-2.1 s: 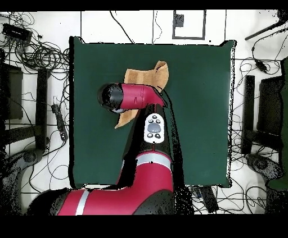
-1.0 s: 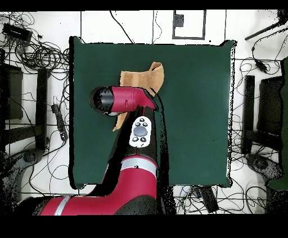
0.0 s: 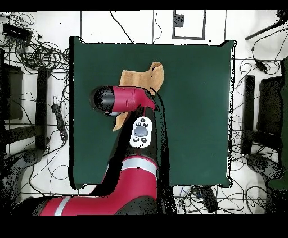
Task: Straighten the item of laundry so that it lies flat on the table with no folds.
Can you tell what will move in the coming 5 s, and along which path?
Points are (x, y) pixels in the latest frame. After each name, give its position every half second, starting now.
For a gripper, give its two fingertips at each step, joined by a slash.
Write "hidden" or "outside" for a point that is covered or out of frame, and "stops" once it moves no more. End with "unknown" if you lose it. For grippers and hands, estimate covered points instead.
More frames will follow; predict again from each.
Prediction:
tan towel: (137, 94) (137, 94) (137, 94) (137, 94) (137, 93) (135, 93) (132, 92) (126, 91) (118, 91) (115, 90) (115, 90)
gripper: (119, 100)/(128, 101) (120, 100)/(128, 101) (124, 101)/(124, 101) (124, 101)/(124, 101) (121, 99)/(121, 99) (114, 98)/(114, 98) (109, 97)/(109, 97) (101, 97)/(101, 97) (88, 97)/(88, 97) stops

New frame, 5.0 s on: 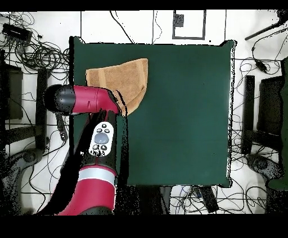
gripper: (87, 97)/(87, 97) (83, 97)/(83, 97) (80, 97)/(80, 97) (76, 95)/(84, 98) (76, 95)/(85, 98) (77, 92)/(86, 96) (90, 81)/(100, 86) (111, 74)/(120, 79) (125, 75)/(134, 79) (128, 73)/(137, 78) (136, 72)/(145, 76)

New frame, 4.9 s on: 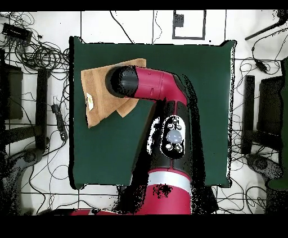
gripper: (134, 71)/(143, 76) (141, 77)/(150, 82) (139, 79)/(148, 84) (135, 78)/(144, 82) (135, 78)/(144, 82) (136, 79)/(145, 83) (136, 78)/(145, 82) (133, 79)/(142, 83) (133, 81)/(142, 85) (134, 84)/(142, 88) (132, 87)/(141, 91)

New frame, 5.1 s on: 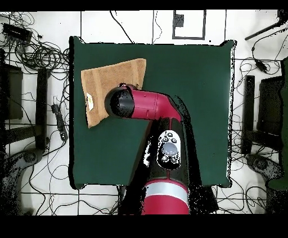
gripper: (132, 88)/(141, 91) (133, 91)/(142, 95) (133, 92)/(142, 96) (133, 95)/(142, 98) (133, 100)/(141, 103) (133, 105)/(141, 108) (133, 104)/(140, 107) (131, 103)/(139, 106) (132, 102)/(140, 105) (133, 99)/(141, 102) (139, 95)/(142, 96)

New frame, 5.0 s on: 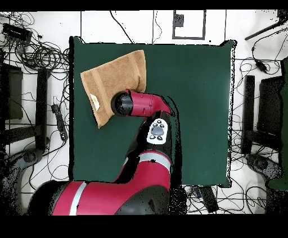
tan towel: (114, 87) (115, 86) (115, 86) (118, 86) (123, 87) (127, 87) (129, 87) stops
gripper: (139, 95)/(142, 96) (141, 94)/(141, 94) (141, 94)/(141, 94) (150, 95)/(150, 95) (161, 96)/(161, 96) (162, 91)/(162, 91) (164, 89)/(164, 89) (168, 91)/(168, 91) (166, 90)/(166, 90) (164, 89)/(164, 89) (164, 91)/(164, 91)

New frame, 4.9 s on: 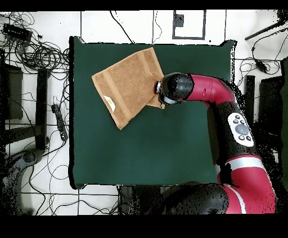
tan towel: (130, 86) (130, 86) (131, 87) (133, 87) (138, 87) (150, 88) (164, 91) (168, 91) stops
gripper: (164, 91)/(164, 91) (166, 90)/(166, 90) (169, 90)/(169, 90) (171, 90)/(171, 90) (175, 90)/(175, 90) (190, 92)/(190, 92) (205, 96)/(205, 96) (203, 96)/(211, 95) (203, 96)/(213, 95) (197, 92)/(206, 91) (187, 86)/(197, 85)

